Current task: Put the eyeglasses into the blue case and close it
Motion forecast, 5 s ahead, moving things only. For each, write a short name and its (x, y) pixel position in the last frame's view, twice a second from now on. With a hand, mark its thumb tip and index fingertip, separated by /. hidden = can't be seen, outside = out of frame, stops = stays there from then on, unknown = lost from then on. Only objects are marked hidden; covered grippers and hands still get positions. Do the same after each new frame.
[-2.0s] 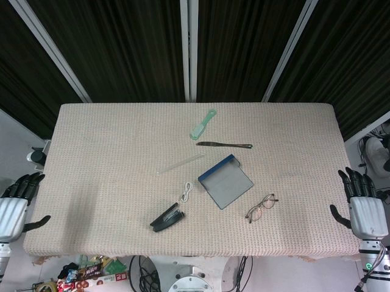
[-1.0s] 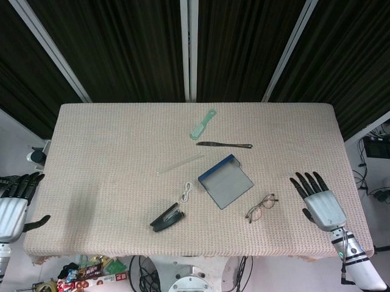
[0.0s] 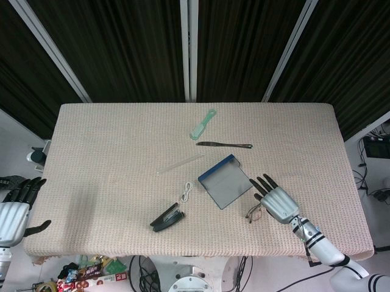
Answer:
wire-rimmed eyeglasses: (262, 207) (262, 207) (263, 208) (256, 202) (237, 189) (225, 181) (222, 179) stops
left robot hand: (51, 221)/(46, 179) (51, 221)/(46, 180) (50, 223)/(45, 181) (46, 223)/(41, 181) (41, 225)/(35, 182) (37, 225)/(30, 182) stops
right robot hand: (264, 207)/(255, 195) (261, 207)/(252, 196) (260, 206)/(253, 198) (253, 200)/(248, 193) (236, 187)/(232, 178) (226, 180)/(222, 171) (223, 177)/(218, 169) (224, 178)/(218, 168) (234, 183)/(222, 169) (244, 188)/(232, 175) (241, 186)/(230, 173)

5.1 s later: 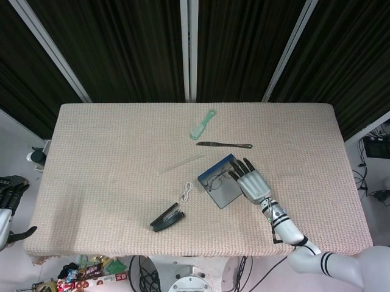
wire-rimmed eyeglasses: (220, 178) (218, 176) (218, 175) (217, 175) (216, 174) (213, 171) (210, 167) (211, 169) (214, 173) hidden hidden
blue eyeglass case: (225, 181) (225, 181) (225, 181) (225, 181) (224, 179) (220, 176) (216, 171) (215, 170) (219, 177) (224, 185) (222, 187)
left robot hand: (36, 228)/(29, 185) (34, 228)/(26, 185) (33, 228)/(26, 186) (35, 229)/(28, 186) (33, 229)/(26, 186) (33, 229)/(25, 186) (32, 230)/(24, 187) (32, 231)/(23, 188) (32, 230)/(23, 188) (34, 229)/(25, 187) (29, 229)/(21, 187)
right robot hand: (240, 186)/(229, 172) (236, 182)/(226, 169) (242, 191)/(229, 177) (246, 199)/(229, 176) (237, 194)/(221, 176) (232, 192)/(221, 177) (229, 186)/(222, 174) (228, 182)/(222, 171) (230, 182)/(223, 171) (232, 183)/(226, 173) (226, 183)/(219, 172)

